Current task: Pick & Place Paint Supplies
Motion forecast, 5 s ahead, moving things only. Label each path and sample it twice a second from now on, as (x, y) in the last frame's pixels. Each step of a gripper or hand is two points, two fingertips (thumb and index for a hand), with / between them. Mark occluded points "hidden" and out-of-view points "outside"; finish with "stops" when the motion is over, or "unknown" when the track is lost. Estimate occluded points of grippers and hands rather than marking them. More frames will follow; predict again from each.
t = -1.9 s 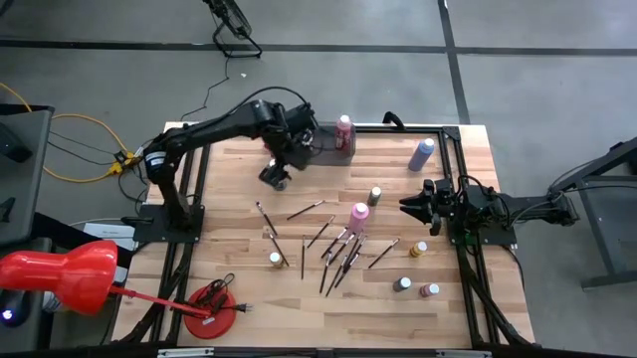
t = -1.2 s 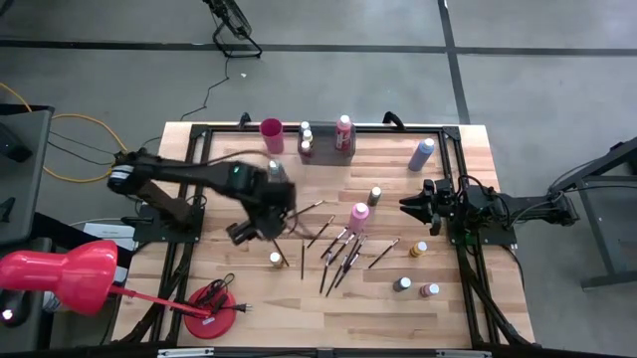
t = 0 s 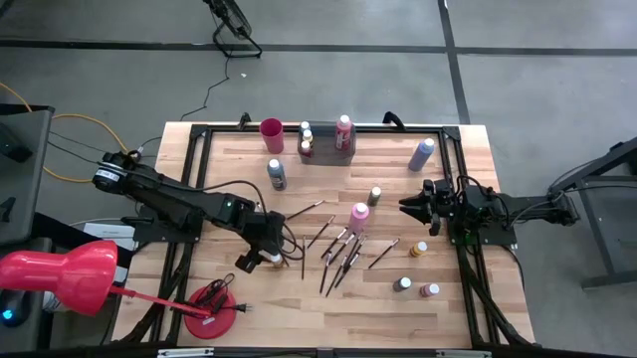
small amber paint bottle: (276, 260) (276, 260) (276, 260) (281, 258) (293, 233) (308, 181) (320, 138) hidden hidden hidden hidden
hand on the right: outside outside outside outside outside outside (312, 352)/(319, 349) (312, 345)/(315, 338) (311, 337)/(312, 327) (311, 332)/(310, 320) outside
robot's left gripper: (279, 247)/(270, 262) (280, 251)/(271, 265) (279, 253)/(273, 262) (279, 254)/(275, 260) (298, 222)/(294, 229) (317, 154)/(317, 161) (317, 128)/(319, 135) (314, 125)/(317, 131) (311, 123)/(314, 129) (310, 123)/(314, 130) (314, 114)/(317, 122)

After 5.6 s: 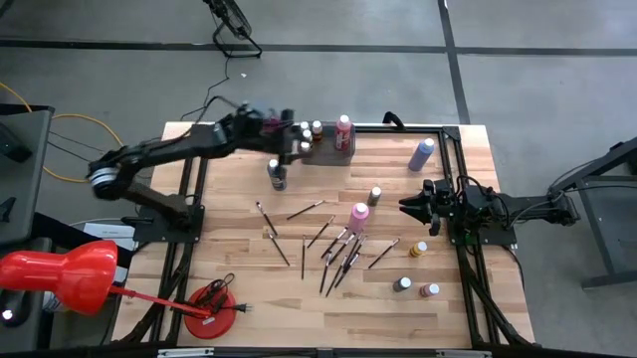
robot's left gripper: (312, 144)/(311, 155) (280, 163)/(278, 175) (275, 167)/(273, 178) (275, 167)/(273, 179) (274, 159)/(274, 170) stops
robot's right gripper: (400, 208)/(399, 203) (400, 208)/(399, 203) (400, 207)/(399, 200) (401, 212)/(399, 208) (409, 229)/(406, 228) (423, 230)/(421, 229) (420, 253)/(420, 251) (424, 253)/(426, 252) (427, 243)/(431, 240) (419, 249)/(429, 241) (418, 252)/(424, 247)

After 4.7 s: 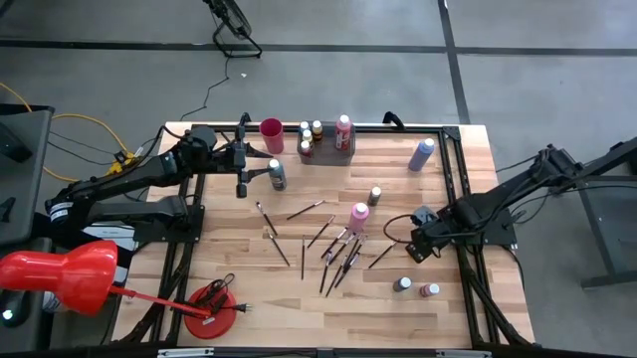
small yellow paint bottle: hidden hidden hidden (400, 202) (364, 176) (328, 150) hidden hidden hidden hidden hidden
robot's right gripper: (417, 250)/(426, 243) (418, 251)/(424, 247) (421, 244)/(427, 240) (405, 200)/(409, 194) (356, 163)/(359, 157) (327, 148)/(331, 144) (320, 141)/(324, 136) (324, 145)/(326, 139) (321, 144)/(324, 138) stops

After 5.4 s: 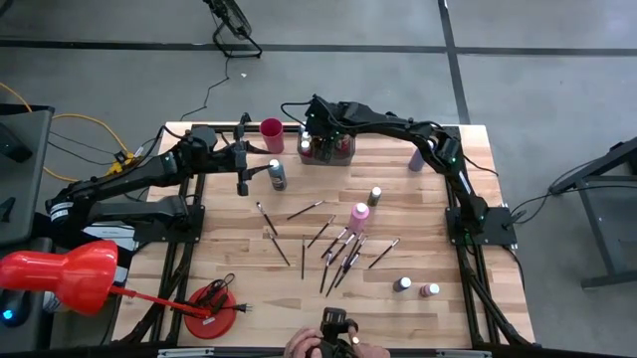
small amber paint bottle: hidden hidden (317, 132) (317, 133) (317, 137) (317, 141) (317, 148) stops
tall dark pink paint bottle: (343, 134) hidden hidden hidden hidden (331, 136) stops
hand on the left: (317, 350)/(320, 340) (318, 353)/(324, 344) (320, 354)/(328, 344) (329, 344)/(332, 330) (327, 343)/(330, 330) (324, 342)/(327, 330) (327, 346)/(331, 332) (329, 355)/(339, 344) (327, 350)/(341, 332) (330, 343)/(332, 322) (333, 343)/(334, 321)
hand on the right: (353, 345)/(352, 329) (359, 352)/(361, 342) (366, 356)/(370, 352) (374, 355)/(377, 346) (372, 353)/(373, 342) (369, 351)/(369, 337) (371, 355)/(370, 346) (373, 356)/(378, 354) (365, 344)/(361, 328) (361, 334)/(358, 316) (360, 334)/(357, 318)
robot's right gripper: (319, 144)/(323, 133) (318, 137)/(321, 130) (333, 157)/(337, 151) (336, 158)/(344, 149) (336, 159)/(341, 148) (335, 160)/(339, 152) (337, 154)/(337, 153) (339, 148)/(340, 147) (323, 140)/(327, 129) stops

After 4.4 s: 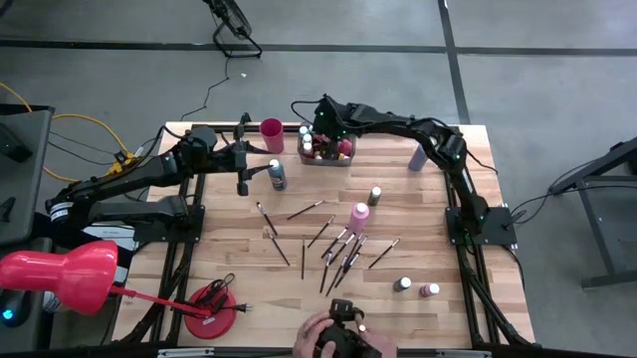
tall dark pink paint bottle: (331, 139) (331, 139) (324, 121) (327, 112) (336, 117) (340, 121) (342, 125) (343, 129) (343, 132) (343, 132) hidden
hand on the left: (330, 344)/(332, 322) (330, 340)/(332, 319) (343, 353)/(342, 329) outside outside outside outside outside outside outside (344, 356)/(348, 349)
hand on the right: (361, 334)/(358, 316) (360, 333)/(357, 317) (360, 337)/(355, 320) (356, 348)/(364, 333) (371, 352)/(376, 336) (380, 353)/(385, 338) (385, 352)/(392, 338) (391, 351)/(399, 339) (399, 353)/(406, 339) (395, 356)/(400, 348) (381, 354)/(377, 344)
robot's right gripper: (322, 145)/(327, 131) (322, 142)/(326, 132) (316, 122)/(322, 115) (321, 114)/(329, 108) (332, 121)/(340, 116) (334, 125)/(343, 118) (333, 124)/(344, 116) (340, 125)/(351, 116) (349, 128)/(359, 118) (350, 140)/(357, 126) (338, 151)/(341, 137)

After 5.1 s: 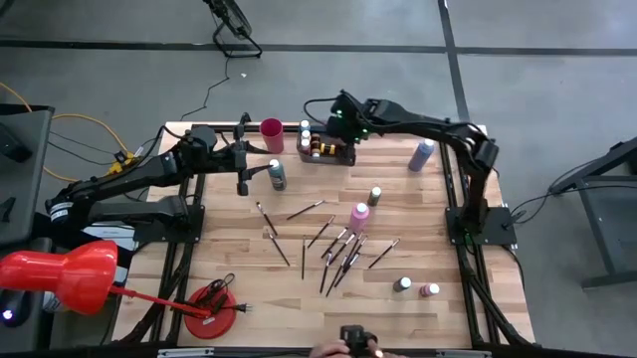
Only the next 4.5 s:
hand on the left: (344, 356)/(348, 349) (320, 354)/(329, 343) (320, 352)/(329, 339) (324, 355)/(330, 347) outside outside outside outside outside outside
hand on the right: (377, 353)/(370, 341) (365, 345)/(359, 329) (366, 342)/(359, 326) (366, 351)/(361, 338) outside outside outside outside outside outside
robot's right gripper: (334, 151)/(337, 137) (332, 158)/(332, 143) (333, 155)/(332, 141) (328, 156)/(330, 142) (334, 157)/(342, 146) (367, 182)/(377, 171) (371, 193)/(383, 184) (371, 196)/(383, 189) (374, 193)/(379, 190) (350, 170)/(355, 167)

